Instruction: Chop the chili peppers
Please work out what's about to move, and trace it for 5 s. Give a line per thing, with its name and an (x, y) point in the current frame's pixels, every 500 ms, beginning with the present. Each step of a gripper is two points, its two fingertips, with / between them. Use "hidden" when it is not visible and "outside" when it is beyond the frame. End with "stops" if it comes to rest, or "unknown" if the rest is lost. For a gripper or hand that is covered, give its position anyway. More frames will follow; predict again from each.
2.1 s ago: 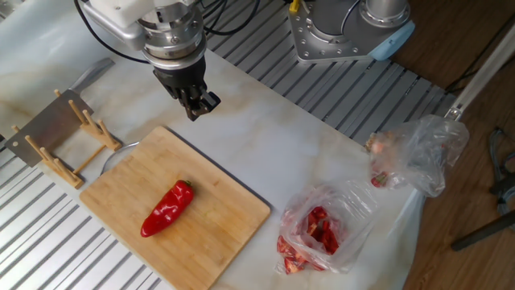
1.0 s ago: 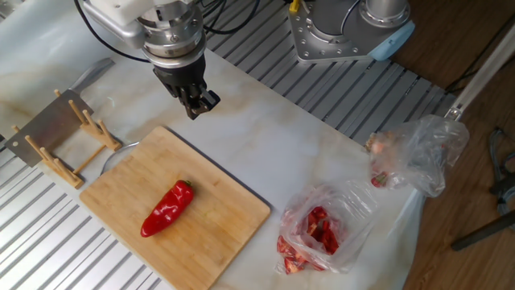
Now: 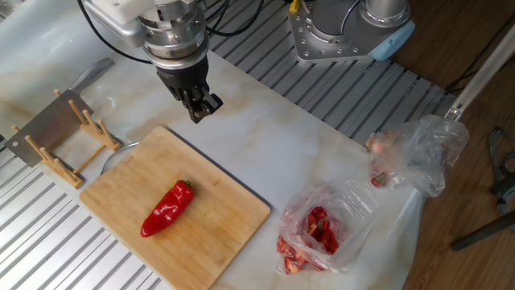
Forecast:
gripper: (198, 116)/(198, 115) (197, 117)/(196, 116) (183, 119)/(183, 119) (168, 108)/(168, 108) (166, 104)/(165, 104) (171, 109)/(170, 109) (179, 113)/(179, 113) (188, 116)/(187, 116) (162, 112)/(161, 111) (128, 98)/(127, 98) (124, 95)/(124, 94)

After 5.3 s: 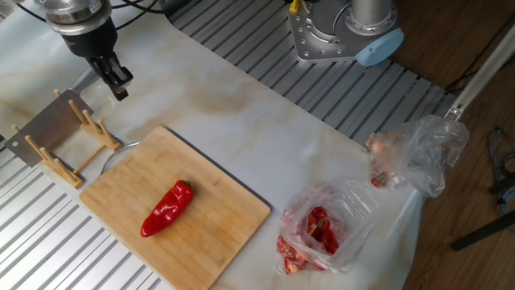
gripper: (123, 96)/(122, 95) (102, 91)/(102, 90) (79, 81)/(75, 77) (66, 82)/(55, 73) (59, 83)/(47, 74) (55, 87)/(44, 78) (54, 91)/(43, 82) (59, 93)/(48, 84) (57, 93)/(46, 83) (49, 98)/(38, 89) (46, 104)/(35, 96)

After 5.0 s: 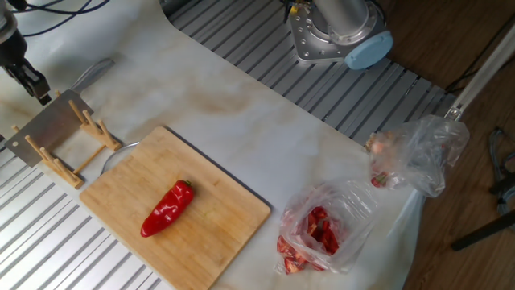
gripper: (46, 104)/(35, 95) (49, 107)/(37, 99) (52, 110)/(41, 103) (55, 110)/(43, 103) (58, 114)/(46, 107) (61, 115)/(50, 109) (63, 115)/(52, 109) (64, 115)/(54, 109) stops

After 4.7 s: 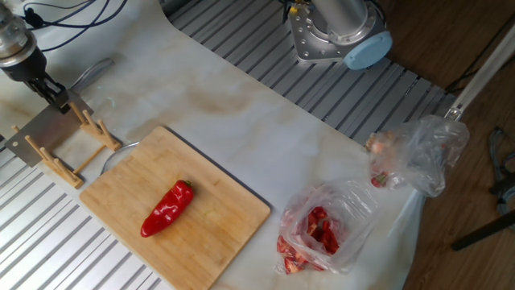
gripper: (67, 113)/(57, 107) (67, 114)/(57, 108) (67, 114)/(57, 109) (66, 115)/(57, 110) (66, 116)/(58, 111) (68, 117)/(60, 112) (69, 118)/(62, 113) (71, 117)/(65, 113) (72, 117)/(66, 113) stops

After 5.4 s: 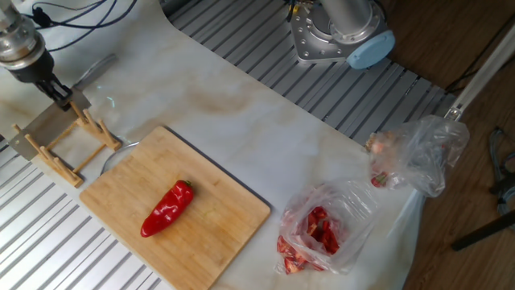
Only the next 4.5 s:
steel cleaver: (56, 114) (49, 102) (42, 87) (44, 76) (63, 83) (83, 89) (96, 86) (98, 84) stops
gripper: (68, 108)/(67, 108) (58, 95)/(57, 95) (45, 76)/(45, 76) (56, 64)/(55, 64) (76, 72)/(76, 72) (89, 77)/(89, 77) (96, 75)/(96, 75) (97, 70)/(96, 70) (88, 66)/(87, 67) (89, 69)/(88, 69)

